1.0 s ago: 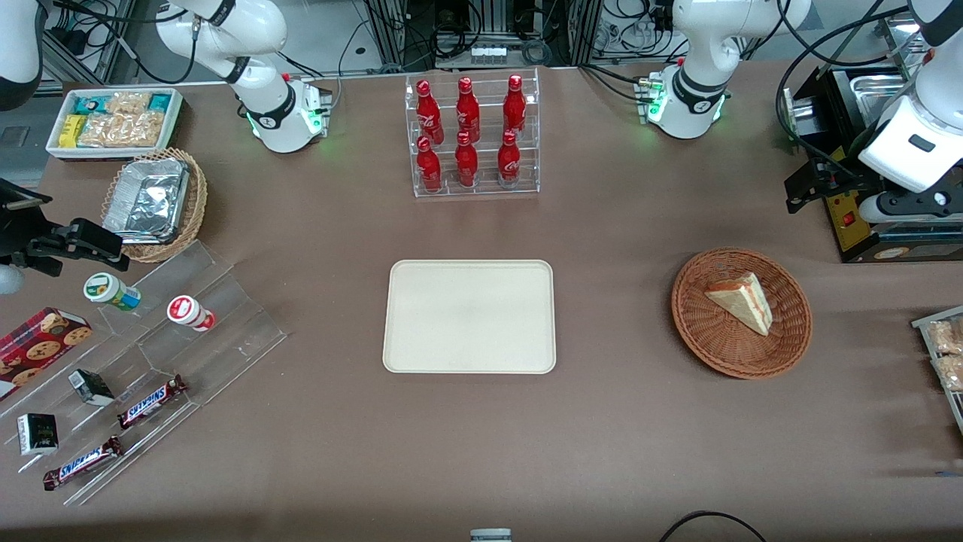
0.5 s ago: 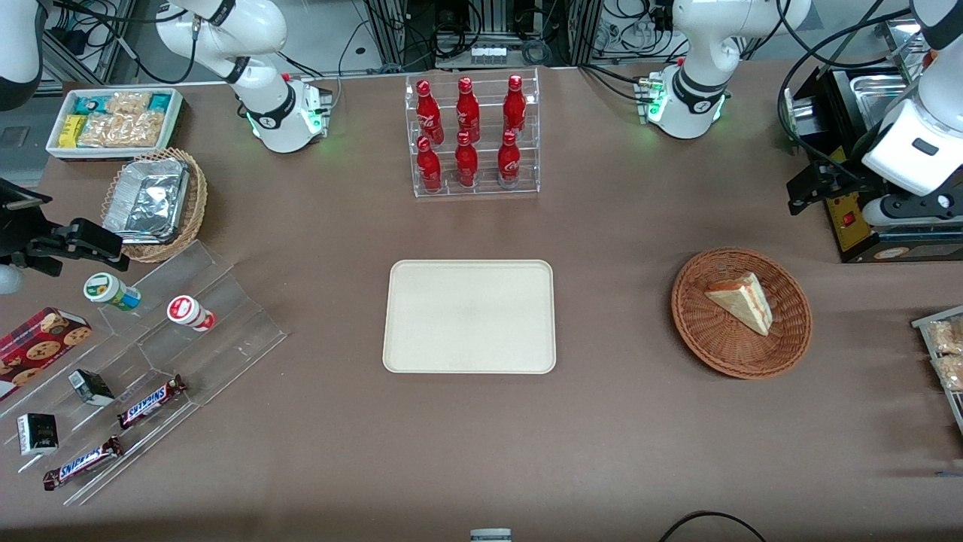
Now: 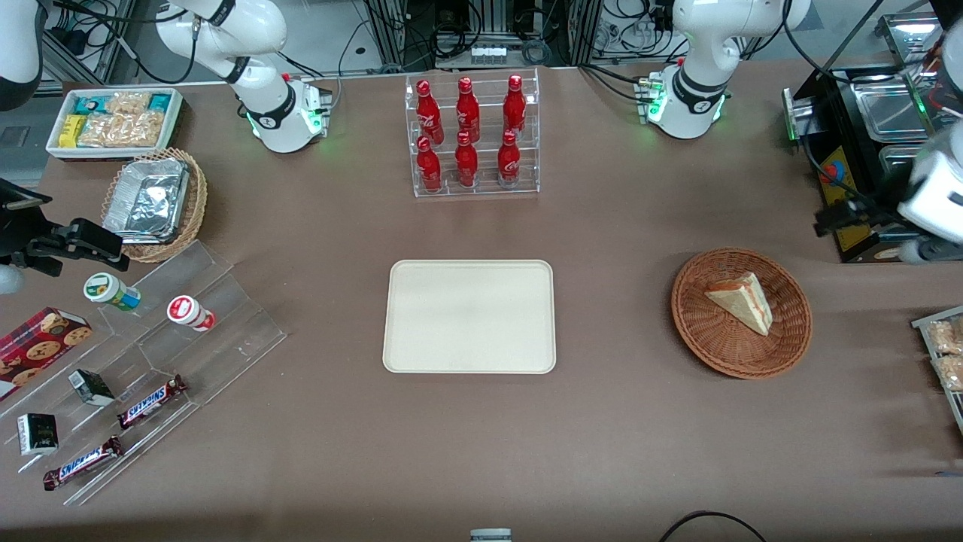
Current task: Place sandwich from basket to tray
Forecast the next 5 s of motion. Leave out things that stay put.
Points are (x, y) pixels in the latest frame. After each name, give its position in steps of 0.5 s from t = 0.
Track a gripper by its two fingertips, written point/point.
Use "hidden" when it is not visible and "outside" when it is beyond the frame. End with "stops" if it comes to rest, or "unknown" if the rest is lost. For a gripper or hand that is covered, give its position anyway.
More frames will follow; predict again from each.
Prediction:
triangular sandwich: (742, 301) (742, 301) (742, 301) (742, 301) (742, 301) (742, 301) (743, 305) (744, 309) (677, 320) (573, 323) (531, 324)
gripper: (822, 233)/(879, 222) (811, 280)/(854, 258) (783, 302)/(809, 270) (766, 310)/(783, 277) (753, 312)/(769, 279) (736, 309)/(752, 279) (728, 304)/(739, 287) (743, 298)/(756, 283) (667, 308)/(684, 298) (561, 303)/(581, 299) (521, 305)/(539, 304)

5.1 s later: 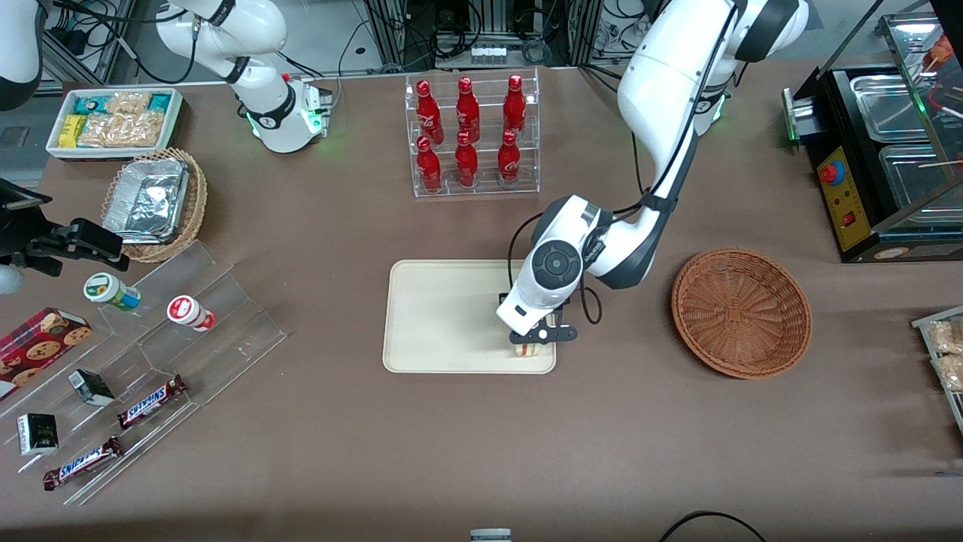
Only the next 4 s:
gripper: (520, 308)/(538, 307) (508, 307)/(525, 306) (506, 306)/(525, 305) (510, 319)/(551, 312) (633, 322)/(679, 302) (761, 296)/(808, 278) (765, 242)/(823, 232) (785, 207)/(846, 203) (782, 203)/(844, 199)

